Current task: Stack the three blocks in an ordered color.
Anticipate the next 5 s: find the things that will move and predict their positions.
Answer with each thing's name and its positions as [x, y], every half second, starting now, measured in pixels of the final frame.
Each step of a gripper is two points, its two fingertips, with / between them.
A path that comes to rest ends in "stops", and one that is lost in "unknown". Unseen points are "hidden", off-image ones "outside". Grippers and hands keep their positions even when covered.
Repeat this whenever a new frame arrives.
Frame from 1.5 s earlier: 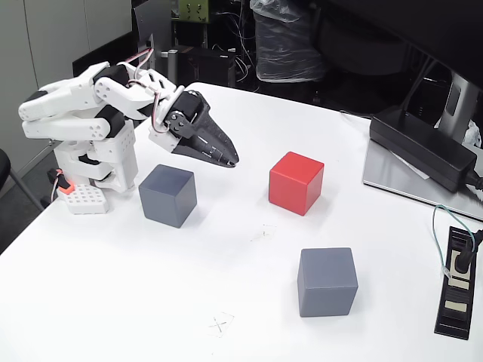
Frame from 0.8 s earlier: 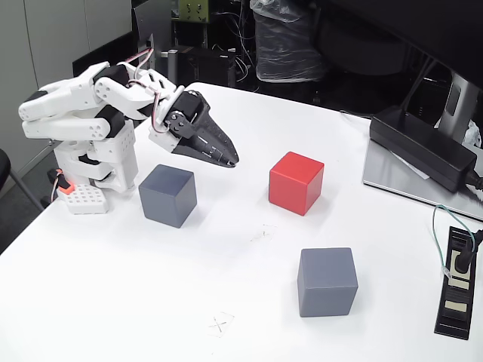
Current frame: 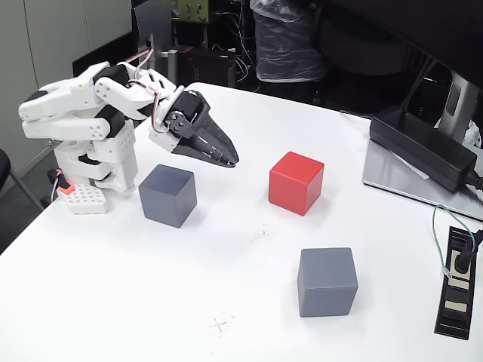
gripper: [238, 166]/[239, 165] [238, 166]/[239, 165] [238, 166]/[239, 165] [228, 146]/[229, 145] [214, 117]/[215, 114] [190, 143]/[192, 140] [176, 162]/[178, 160] [163, 175]/[181, 159] [159, 179]/[192, 150] [157, 181]/[188, 150] [159, 185]/[189, 154]

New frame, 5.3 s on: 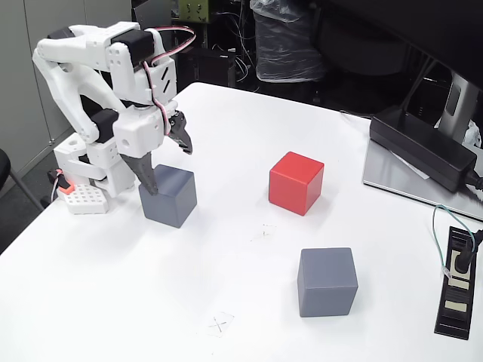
gray cube: [168, 195] [167, 197] [167, 199] [167, 201] [193, 177] [219, 144] [250, 128] [267, 131] [281, 133] [283, 134] [288, 141]
gripper: [158, 193]/[190, 162] [158, 205]/[190, 174] [160, 211]/[185, 186] [163, 210]/[186, 187] [189, 191]/[217, 167] [211, 136]/[235, 113] [255, 115]/[278, 90] [274, 134]/[294, 108] [278, 137]/[295, 111] [287, 147]/[303, 121] [288, 147]/[303, 121]

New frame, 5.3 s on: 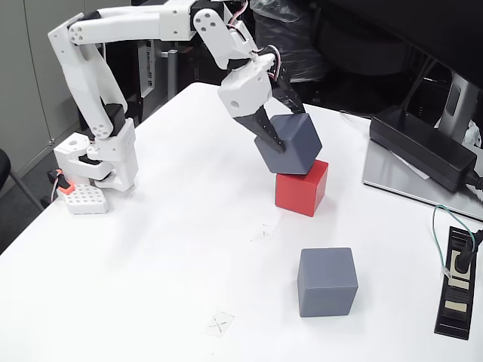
gray cube: [289, 144] [292, 141] [295, 138] [296, 139] [296, 143] [298, 145] stops
gripper: [287, 152]/[305, 125] [288, 143]/[306, 117] [296, 129]/[314, 103] [295, 150]/[313, 124] [295, 151]/[313, 125] [294, 150]/[316, 120] [293, 168]/[324, 136] [298, 136]/[357, 95] [301, 181]/[366, 162] [295, 237]/[358, 225] [291, 276]/[351, 271]

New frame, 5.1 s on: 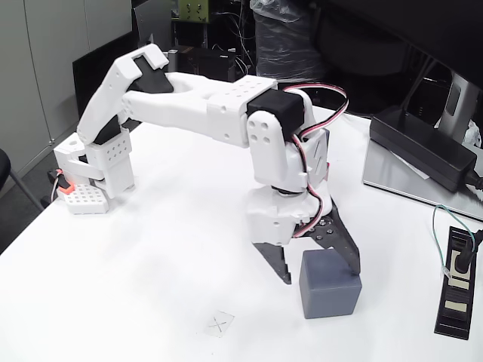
gray cube: [330, 284] [339, 287] [341, 286] [347, 284] [352, 284] [355, 285] [356, 287] [345, 286] [330, 289] stops
gripper: [291, 284]/[352, 279] [301, 290]/[361, 282] [305, 284]/[367, 275] [320, 263]/[376, 250] [314, 273]/[372, 261] [322, 286]/[380, 274] [324, 284]/[383, 272] [304, 291]/[366, 284] [276, 296]/[340, 294] [284, 272]/[364, 260] [279, 273]/[358, 276]

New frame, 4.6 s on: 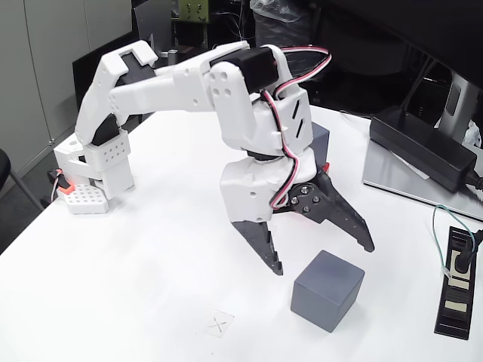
gray cube: [328, 290] [326, 290] [325, 289] [319, 286] [314, 283] [319, 255] [321, 208] [315, 159] [308, 110] [301, 107] [300, 107]
gripper: [283, 271]/[367, 259] [274, 275]/[351, 282] [289, 271]/[356, 283] [302, 273]/[368, 282] [297, 281]/[349, 291] [294, 255]/[345, 261] [315, 189]/[368, 172] [297, 97]/[334, 73] [287, 107]/[323, 87] [279, 116]/[316, 97] [277, 117]/[315, 98]

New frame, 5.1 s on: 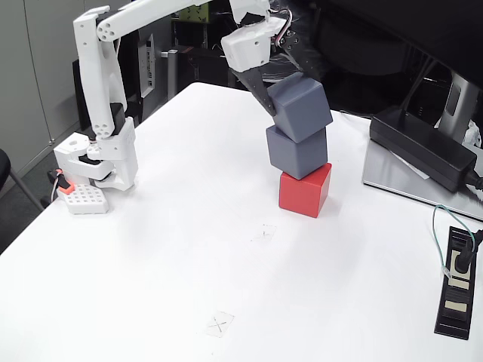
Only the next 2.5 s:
gripper: [277, 116]/[316, 97] [277, 116]/[317, 97] [278, 116]/[316, 96] [277, 117]/[317, 96] [276, 113]/[330, 85] [272, 87]/[326, 51]

